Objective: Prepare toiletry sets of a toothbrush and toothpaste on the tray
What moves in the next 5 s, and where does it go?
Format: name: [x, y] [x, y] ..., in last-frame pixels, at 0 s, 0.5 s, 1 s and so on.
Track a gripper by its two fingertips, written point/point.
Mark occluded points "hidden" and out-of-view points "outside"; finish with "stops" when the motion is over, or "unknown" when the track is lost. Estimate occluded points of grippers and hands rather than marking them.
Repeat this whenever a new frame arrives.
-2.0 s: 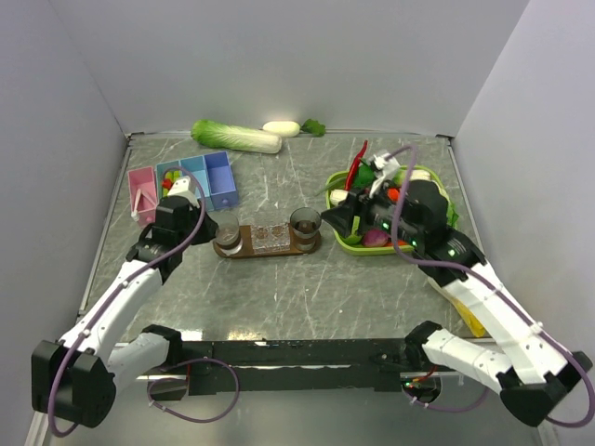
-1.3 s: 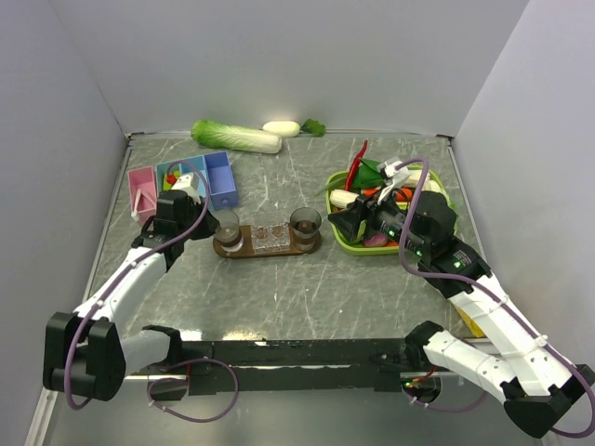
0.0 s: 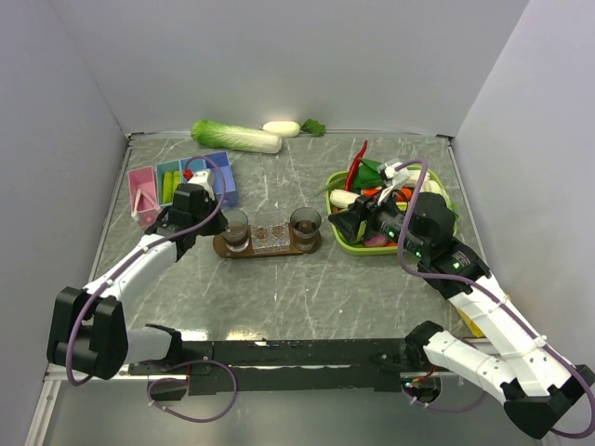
robot's left gripper: [225, 221]/[226, 221] [223, 221]/[226, 221] [220, 218]/[229, 217] [212, 215]/[230, 213] [193, 205]/[225, 201] [151, 187]/[183, 177] [145, 161]/[156, 158] [160, 175]/[167, 173] [170, 185]/[176, 184] [172, 193]/[179, 191] [176, 192]/[177, 192]
robot's right gripper: [330, 215]/[347, 205] [329, 217]/[347, 207] [329, 217]/[347, 207] [327, 217]/[346, 207] [328, 216]/[347, 207] [333, 214]/[354, 205] [343, 213]/[365, 205] [348, 213]/[370, 206] [348, 214]/[370, 207] stops

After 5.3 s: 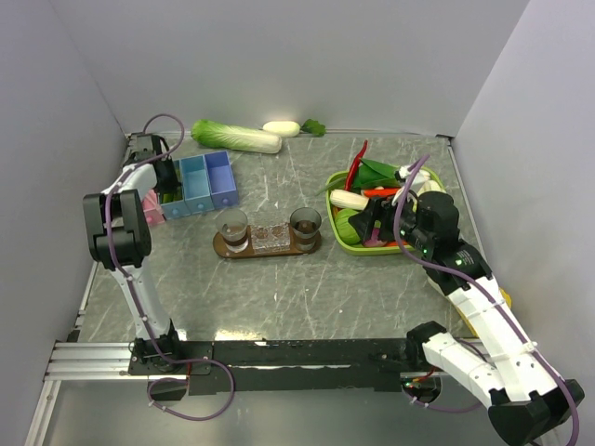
robot's left gripper: [176, 190]/[176, 190] [169, 173]/[169, 173] [170, 189]/[176, 187] [172, 196]/[180, 193] [174, 194]/[178, 193] [175, 191]/[175, 191] [171, 178]/[171, 178] [164, 185]/[168, 183] [168, 198]/[173, 196] [167, 198]/[175, 195] [162, 196]/[170, 193]
robot's right gripper: [350, 218]/[372, 212] [349, 220]/[370, 215] [350, 220]/[371, 214] [351, 220]/[372, 214] [352, 220]/[374, 215] [352, 220]/[374, 215] [353, 221]/[374, 215] [358, 197]/[383, 198] [378, 189]/[403, 198] [377, 178]/[401, 189] [376, 173]/[400, 183]

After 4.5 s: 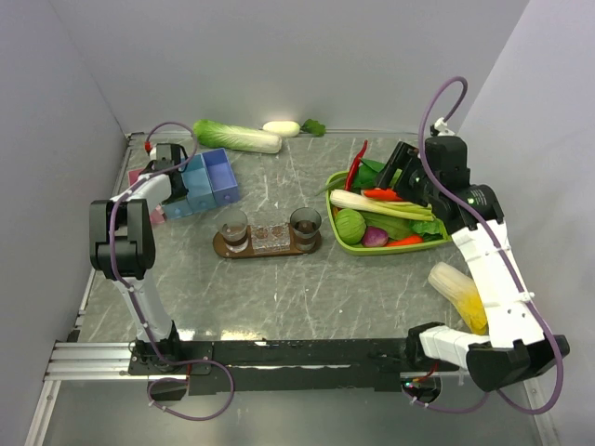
green toothpaste tube: hidden [168, 188] [168, 188] hidden hidden [169, 186] [170, 171] [192, 162] [230, 182] [245, 191] [247, 196]
robot's left gripper: [167, 198]/[175, 195] [162, 196]/[170, 193] [162, 198]/[171, 195] [166, 200]/[170, 198] [169, 200]/[169, 200] [166, 195]/[166, 195] [168, 173]/[168, 173] [188, 163]/[188, 163] [233, 197]/[233, 196] [246, 207]/[246, 207] [246, 206]/[246, 205]
robot's right gripper: [377, 178]/[401, 189] [376, 173]/[400, 183] [378, 172]/[402, 182] [380, 172]/[404, 182] [380, 173]/[403, 183] [378, 175]/[399, 185] [384, 168]/[404, 176] [322, 183]/[340, 176] [245, 237]/[263, 216] [236, 236]/[251, 214] [239, 216]/[243, 211]

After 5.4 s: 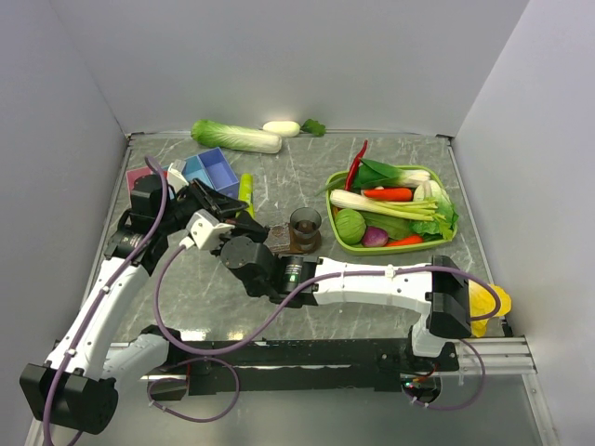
green toothpaste tube: [245, 199] [258, 213] hidden [302, 230] [304, 236] [303, 240] [299, 238] [296, 237] [294, 236] [295, 235] [299, 231]
robot's left gripper: [245, 208]/[246, 204] [240, 199]/[249, 183] [223, 183]/[241, 170] [272, 211]/[289, 231] [291, 220]/[304, 248] [306, 251]/[307, 264] [307, 254]/[308, 261] [300, 238]/[303, 244] [301, 238]/[303, 243] [301, 239]/[303, 244] [276, 204]/[292, 227]
robot's right gripper: [242, 212]/[242, 212] [262, 219]/[262, 219] [305, 211]/[305, 211] [317, 225]/[317, 225] [311, 225]/[311, 225] [311, 239]/[311, 239] [309, 239]/[312, 236] [316, 222]/[328, 210] [307, 219]/[312, 212] [305, 217]/[305, 217] [313, 214]/[313, 214]

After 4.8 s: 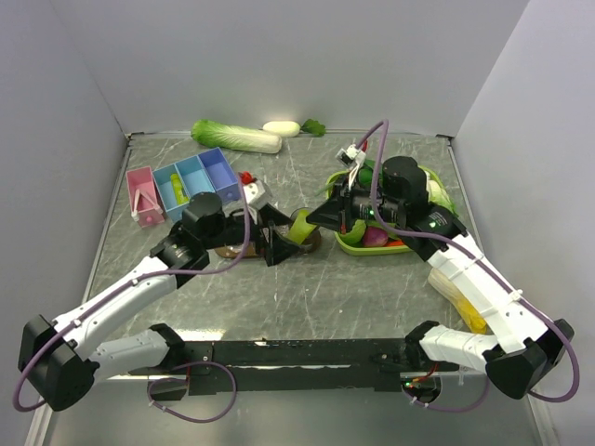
green toothpaste tube: [296, 234] [299, 217] [288, 209] [281, 205] [276, 200] stops
robot's left gripper: [291, 220]/[304, 246] [222, 182]/[252, 187] [222, 192]/[252, 194] stops
robot's right gripper: [307, 217]/[307, 217] [317, 201]/[317, 201] [292, 196]/[292, 196] [283, 190]/[283, 190] [278, 189]/[278, 189] stops

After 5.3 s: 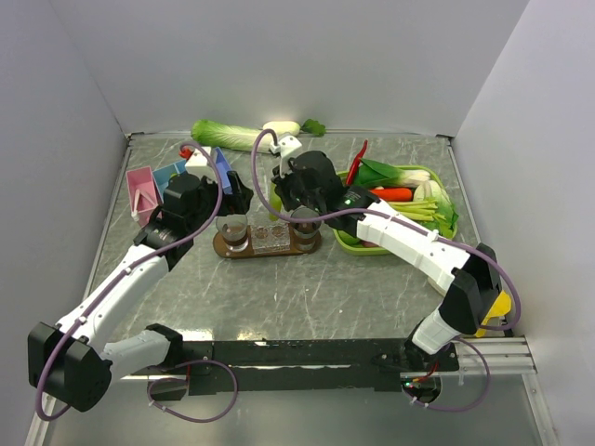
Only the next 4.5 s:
green toothpaste tube: [276, 200] [275, 202] [274, 205] [273, 209] [273, 211] stops
robot's left gripper: [222, 191]/[252, 191] [222, 190]/[252, 191] [222, 190]/[252, 191] [223, 191]/[252, 192] [223, 192]/[253, 193] [223, 193]/[253, 194] [223, 193]/[253, 194] [223, 193]/[253, 194] [212, 187]/[243, 186] [176, 182]/[199, 176]
robot's right gripper: [276, 190]/[276, 190] [275, 193]/[275, 193] [273, 196]/[273, 196] [271, 200]/[271, 200] [270, 201]/[270, 201] [270, 203]/[270, 203] [270, 204]/[272, 202] [266, 206]/[275, 200] [258, 210]/[278, 197] [294, 181]/[315, 171]

